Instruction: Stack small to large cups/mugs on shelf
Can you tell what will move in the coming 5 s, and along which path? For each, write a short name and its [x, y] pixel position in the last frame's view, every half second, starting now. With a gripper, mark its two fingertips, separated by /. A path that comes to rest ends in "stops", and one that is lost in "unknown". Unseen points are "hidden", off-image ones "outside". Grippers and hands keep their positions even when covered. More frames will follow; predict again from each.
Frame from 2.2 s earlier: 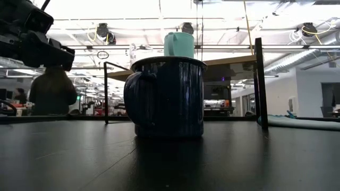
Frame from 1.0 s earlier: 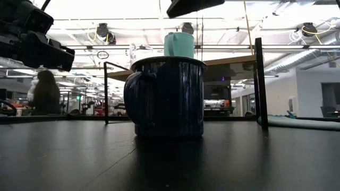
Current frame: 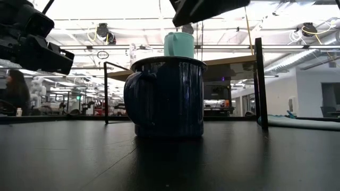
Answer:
dark blue enamel mug: [166, 98] [166, 98] [166, 98] [166, 98] [166, 98] [166, 98] [166, 98] [166, 98] [166, 98] [173, 73] [177, 64]
right gripper: [176, 26]/[173, 21] [181, 39]/[173, 35] [185, 51]/[173, 48] [190, 64]/[173, 62] [200, 73]/[179, 66] [199, 73]/[180, 67] [195, 74]/[181, 68] [191, 75]/[183, 70] [186, 76]/[184, 72] [194, 48]/[191, 43] [198, 37]/[195, 33]

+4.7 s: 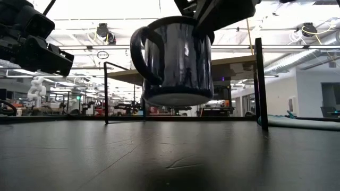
dark blue enamel mug: [175, 62] [179, 65] [187, 32] [195, 14] [202, 19] [207, 15] [211, 23] [212, 23] [214, 23] [216, 26] [217, 33]
right gripper: [197, 35]/[193, 31] [200, 39]/[197, 34] outside outside outside outside outside outside outside [225, 8]/[223, 5] [224, 16]/[222, 13]

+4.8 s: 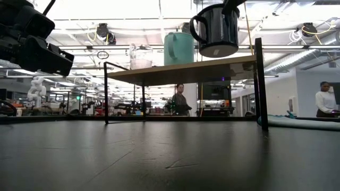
dark blue enamel mug: [217, 30] [218, 37] [217, 41] [216, 45] [217, 46] [218, 46] [218, 46] [220, 46] [223, 47] [220, 47] [218, 47]
right gripper: [224, 13]/[222, 10] [225, 20]/[223, 17] [224, 25]/[222, 22] [222, 31]/[220, 28] [222, 33]/[221, 30] [224, 33]/[222, 30] [224, 33]/[222, 30] [225, 36]/[224, 32] [228, 40]/[226, 35] [222, 34]/[220, 31] [223, 29]/[221, 26]

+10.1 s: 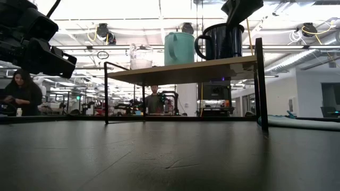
left gripper: [75, 66]/[76, 60] [75, 66]/[76, 60] [75, 66]/[76, 60] [75, 66]/[76, 60] [75, 66]/[76, 60] [75, 65]/[76, 59] [75, 64]/[76, 58] [75, 64]/[76, 58] [76, 63]/[76, 58] [78, 53]/[78, 49] [80, 37]/[80, 34]
right gripper: [228, 30]/[226, 27] [228, 31]/[226, 28] [227, 31]/[224, 28] [227, 27]/[224, 24] [229, 20]/[227, 17] outside outside outside outside outside outside

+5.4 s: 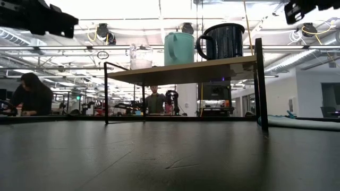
left gripper: [78, 22]/[78, 20] [62, 15]/[62, 14] [58, 15]/[59, 13] [55, 15]/[56, 13] stops
right gripper: outside [295, 4]/[294, 1] [290, 7]/[290, 4] [286, 10]/[286, 8] [283, 13]/[282, 11] stops

